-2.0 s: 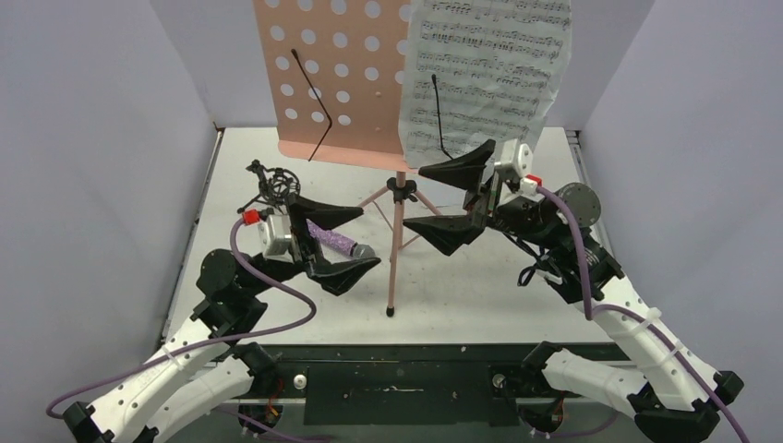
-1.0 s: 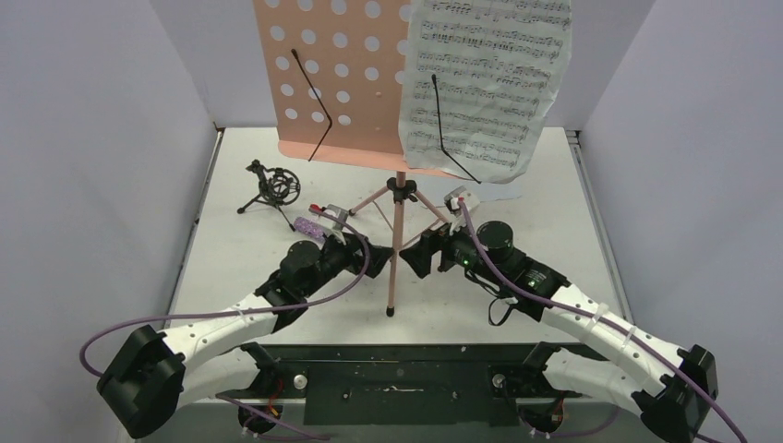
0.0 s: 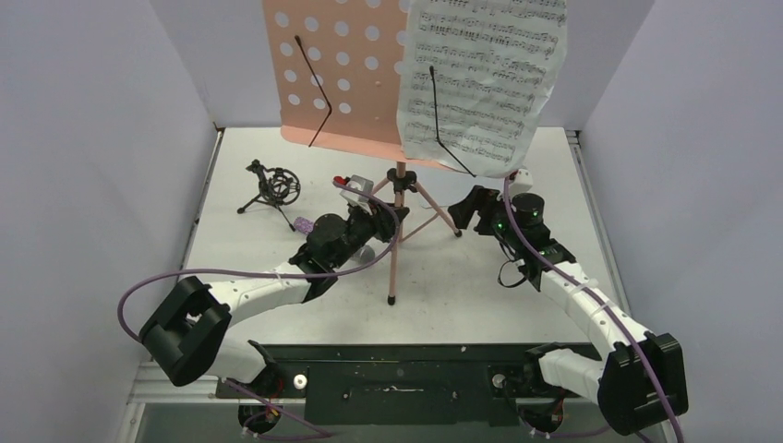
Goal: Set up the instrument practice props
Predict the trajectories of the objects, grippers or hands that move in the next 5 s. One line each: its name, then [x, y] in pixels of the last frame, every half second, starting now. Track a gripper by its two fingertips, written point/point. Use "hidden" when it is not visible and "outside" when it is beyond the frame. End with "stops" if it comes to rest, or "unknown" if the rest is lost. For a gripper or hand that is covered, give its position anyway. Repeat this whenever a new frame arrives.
white sheet music page: [469, 168] [469, 168] [469, 168] [468, 167] [464, 166] [481, 182] [511, 223] [531, 248] [537, 255] [530, 260] [493, 296]
robot's left gripper: [402, 205]/[406, 207] [402, 202]/[406, 204] [391, 196]/[415, 208] [371, 211]/[396, 227] [349, 238]/[373, 251] [345, 245]/[368, 257] [340, 244]/[363, 257] [335, 247]/[359, 260] [346, 248]/[368, 262] [353, 251]/[373, 268] [354, 252]/[374, 268]
robot's right gripper: [450, 208]/[478, 211] [457, 204]/[483, 211] [475, 203]/[496, 219] [466, 182]/[490, 199] [438, 177]/[467, 182] [473, 188]/[501, 198] [492, 220]/[512, 239] [498, 231]/[520, 251] [474, 217]/[501, 231] [452, 233]/[481, 241] [401, 286]/[427, 288]

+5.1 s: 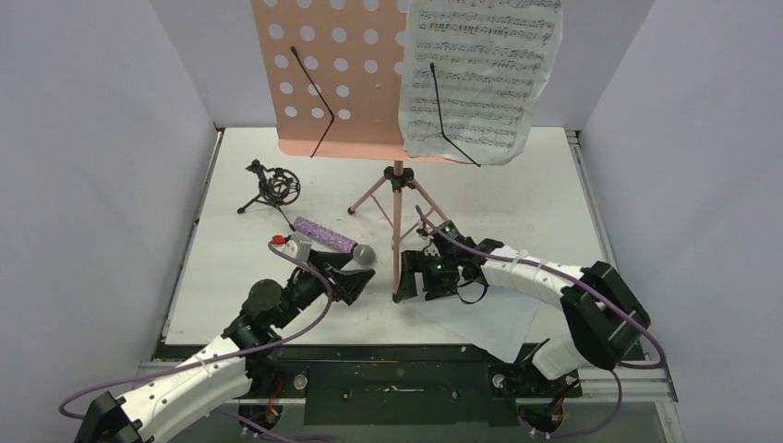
white sheet music page: [480, 308] [480, 308] [456, 312] [454, 317] [453, 318] [455, 316] [456, 315] [452, 316] [453, 304] [411, 255] [413, 265]
robot's left gripper: [352, 254]/[373, 269] [353, 260]/[374, 272] [355, 270]/[375, 281] [358, 293]/[375, 293] [377, 324]/[396, 320] [409, 320]/[427, 314] [418, 302]/[429, 297] [409, 307]/[422, 303] [421, 295]/[422, 295] [385, 260]/[386, 261] [393, 286]/[394, 288]
robot's right gripper: [398, 297]/[426, 296] [410, 282]/[440, 276] [391, 313]/[417, 301] [389, 315]/[412, 302] [428, 301]/[456, 301] [425, 296]/[450, 299] [425, 294]/[451, 298] [426, 294]/[451, 298] [431, 280]/[457, 282] [443, 257]/[471, 259] [442, 289]/[463, 300]

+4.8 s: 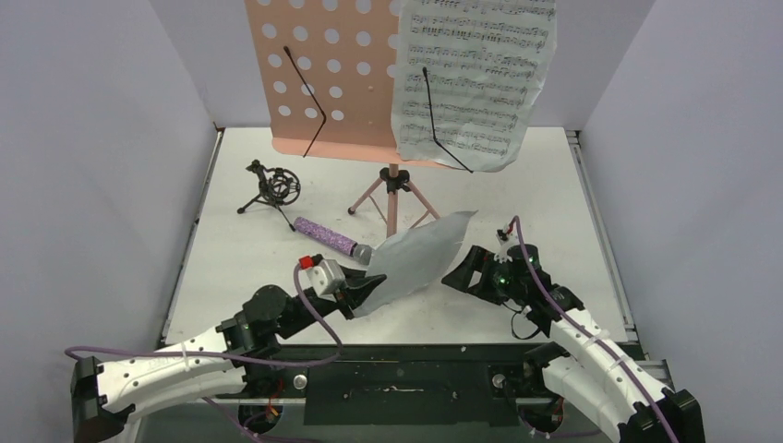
white sheet music page: [414, 261] [412, 275] [410, 289] [408, 290] [412, 296] [417, 292] [428, 286] [433, 274] [435, 263] [405, 307] [391, 315]
robot's left gripper: [386, 273]/[387, 275] [395, 299]/[396, 301] [391, 300]/[392, 302] [392, 307]/[393, 309] [401, 309]/[401, 310] [402, 298]/[410, 322] [399, 286]/[421, 331] [390, 268]/[413, 303] [386, 266]/[406, 299] [369, 253]/[385, 298] [378, 296]/[380, 330]
robot's right gripper: [443, 280]/[467, 289] [436, 286]/[450, 301] [432, 263]/[442, 278] [429, 260]/[440, 275] [424, 265]/[439, 282] [430, 270]/[431, 271] [434, 262]/[436, 262] [435, 261]/[436, 261] [436, 253]/[436, 252] [397, 304]/[398, 302] [393, 310]/[393, 308]

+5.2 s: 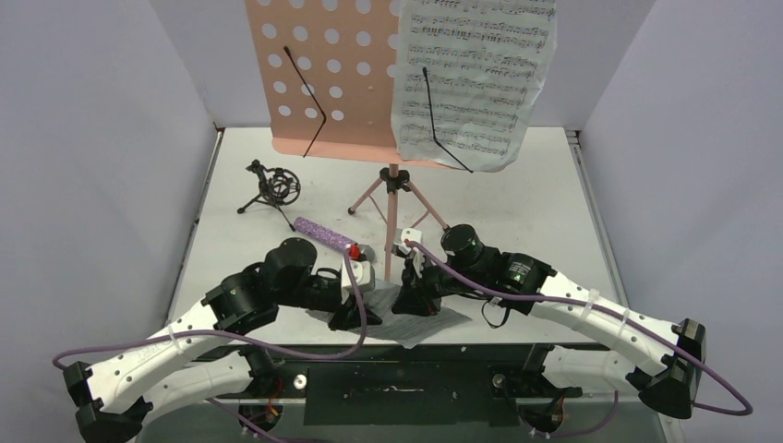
white sheet music page: [389, 311] [391, 305] [378, 255] [368, 240] [381, 238] [393, 236] [406, 234] [407, 257] [403, 266] [398, 268] [393, 265]
robot's left gripper: [382, 310]/[382, 319] [378, 295]/[379, 297] [359, 257]/[360, 259] [343, 243]/[344, 244] [345, 243]/[345, 244] [346, 243]/[352, 255] [319, 250]/[345, 257] [332, 257]/[362, 277] [361, 266]/[377, 293] [348, 253]/[367, 274] [375, 277]/[375, 292]
robot's right gripper: [392, 309]/[393, 306] [403, 280]/[423, 255] [441, 248]/[458, 247] [417, 254]/[419, 250] [421, 232]/[416, 226] [421, 226]/[420, 226] [427, 229]/[428, 227] [426, 258]/[427, 256] [424, 261]/[424, 259] [424, 262]/[424, 260] [419, 258]/[419, 255]

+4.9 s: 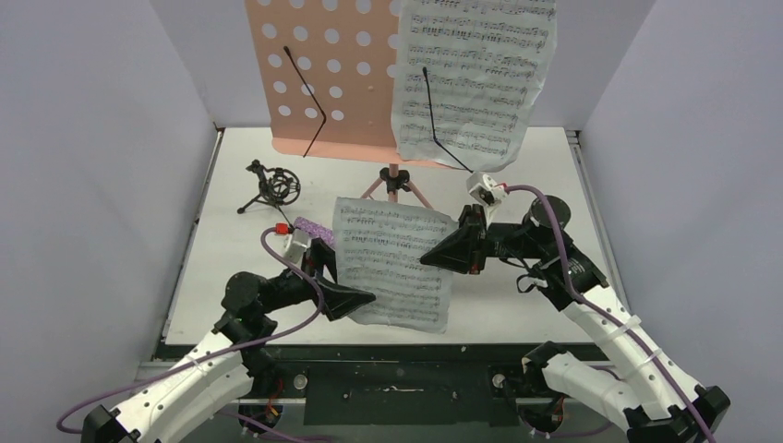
white sheet music page: [394, 263] [392, 272] [379, 264] [371, 255] [370, 256] [372, 248] [386, 218] [403, 171] [409, 136] [421, 104] [411, 86]
robot's left gripper: [374, 271]/[375, 293] [376, 281]/[376, 283] [367, 275]/[367, 276] [361, 269]/[361, 271] [358, 267]/[358, 268] [354, 252]/[362, 279] [312, 217]/[341, 251] [253, 167]/[299, 192] [293, 134]/[336, 152] [301, 124]/[329, 129] [312, 110]/[327, 112]
robot's right gripper: [420, 258]/[420, 256] [415, 262]/[416, 246] [390, 278]/[389, 263] [387, 274]/[388, 255] [392, 263]/[395, 243] [391, 252]/[391, 250] [403, 230]/[404, 227] [419, 186]/[421, 183] [417, 159]/[419, 157] [435, 124]/[437, 121] [419, 105]/[421, 103]

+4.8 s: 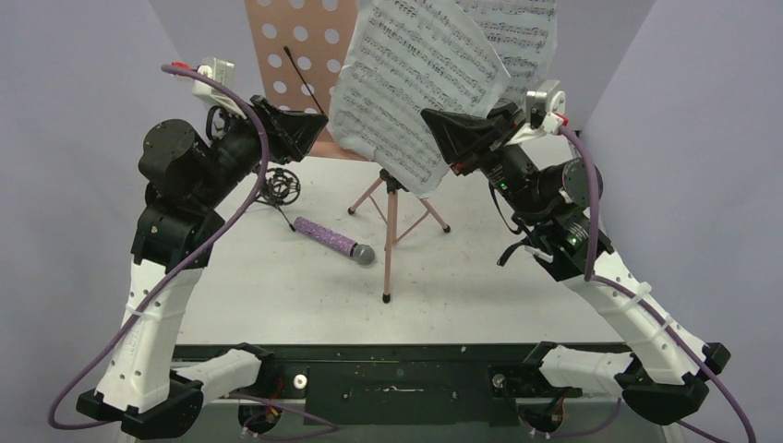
white sheet music page: [415, 88] [403, 80] [384, 74] [363, 72] [337, 74] [307, 79] [302, 78] [308, 74] [303, 71] [291, 67] [293, 66]
robot's left gripper: [307, 113]/[325, 115] [324, 109]/[332, 110] [327, 108]/[328, 108] [322, 111]/[323, 111] [323, 111]/[324, 111] [324, 111]/[325, 112] [322, 111]/[324, 112] [322, 112]/[323, 112] [323, 113]/[325, 113] [322, 113]/[326, 114] [314, 113]/[336, 123]
robot's right gripper: [423, 108]/[426, 106] [413, 97]/[416, 95] [395, 86]/[398, 84] [379, 77]/[382, 75] [351, 77]/[354, 74] [315, 95]/[317, 92] [304, 111]/[329, 82] [331, 100]/[335, 98] [323, 72]/[326, 69] [300, 99]/[317, 76] [307, 99]/[334, 68]

